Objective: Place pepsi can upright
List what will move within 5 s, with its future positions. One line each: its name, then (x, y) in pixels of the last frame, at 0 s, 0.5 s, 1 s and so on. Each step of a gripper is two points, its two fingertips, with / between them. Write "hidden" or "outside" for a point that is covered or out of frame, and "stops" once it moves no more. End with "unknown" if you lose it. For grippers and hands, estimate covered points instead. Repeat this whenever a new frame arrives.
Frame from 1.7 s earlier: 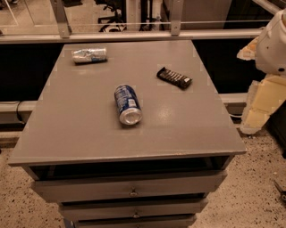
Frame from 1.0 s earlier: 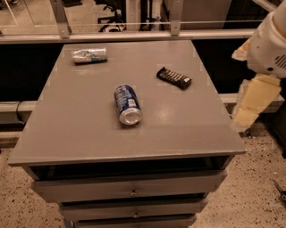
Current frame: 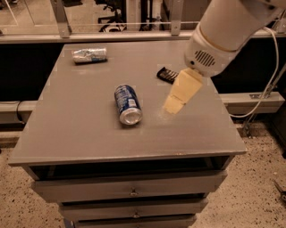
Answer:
blue pepsi can: (128, 104) (128, 104) (128, 104) (128, 104) (128, 104) (128, 104) (128, 104) (127, 104) (125, 102) (123, 97) (116, 92)
robot gripper with yellow fingers: (166, 114)/(191, 57) (159, 112)/(186, 56) (128, 110)/(162, 61) (93, 109)/(141, 71) (83, 109)/(142, 83) (88, 105)/(148, 89) (95, 104)/(148, 93) (105, 103)/(141, 97) (109, 98)/(137, 92) (106, 93)/(132, 85) (97, 86)/(120, 77)

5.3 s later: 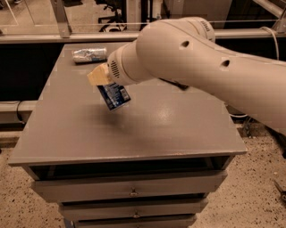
blue pepsi can: (110, 88) (105, 84) (99, 82) (93, 81) (92, 84) (93, 89) (93, 94) (95, 96) stops
robot gripper with yellow fingers: (90, 81)/(112, 71) (86, 74)/(104, 64) (80, 72)/(97, 62) (74, 72)/(92, 62) (73, 77)/(92, 65) (75, 83)/(94, 70) (76, 90)/(97, 74) (79, 96)/(105, 77) (76, 107)/(118, 77) (100, 107)/(137, 75) (123, 106)/(155, 73)

